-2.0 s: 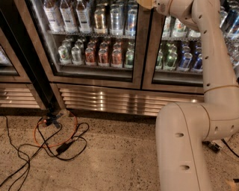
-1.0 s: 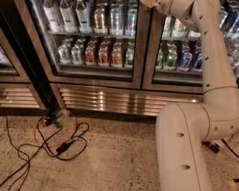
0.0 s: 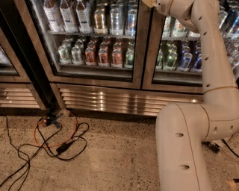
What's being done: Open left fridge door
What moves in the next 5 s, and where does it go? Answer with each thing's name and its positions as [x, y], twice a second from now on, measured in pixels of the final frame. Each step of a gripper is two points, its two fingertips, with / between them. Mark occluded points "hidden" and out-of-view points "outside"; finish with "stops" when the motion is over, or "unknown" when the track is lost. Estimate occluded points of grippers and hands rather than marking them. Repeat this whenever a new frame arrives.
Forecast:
steel-framed glass fridge door: [90, 40] [90, 40] [90, 40] [92, 40] [96, 41] [99, 42] stops

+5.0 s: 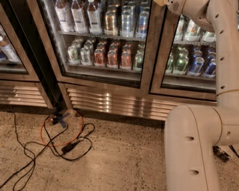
robot gripper: outside [149, 0]/[152, 0] [149, 0]/[152, 0] [148, 0]/[151, 0] [148, 0]/[151, 0] [146, 1]/[149, 0] [140, 3]/[143, 0] [141, 5]/[143, 1] [142, 4]/[144, 0] [149, 3]/[151, 0] outside

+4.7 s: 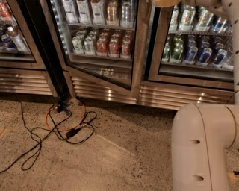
steel-framed glass fridge door: [100, 42] [99, 43] [97, 44] [96, 44] [96, 45] [96, 45] [95, 45] [95, 45] [94, 45] stops

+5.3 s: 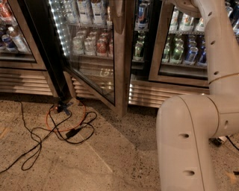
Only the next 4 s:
steel-framed glass fridge door: [92, 46] [91, 46] [88, 46] [79, 49] [58, 55] [38, 61] [30, 60] [29, 55] [28, 51]

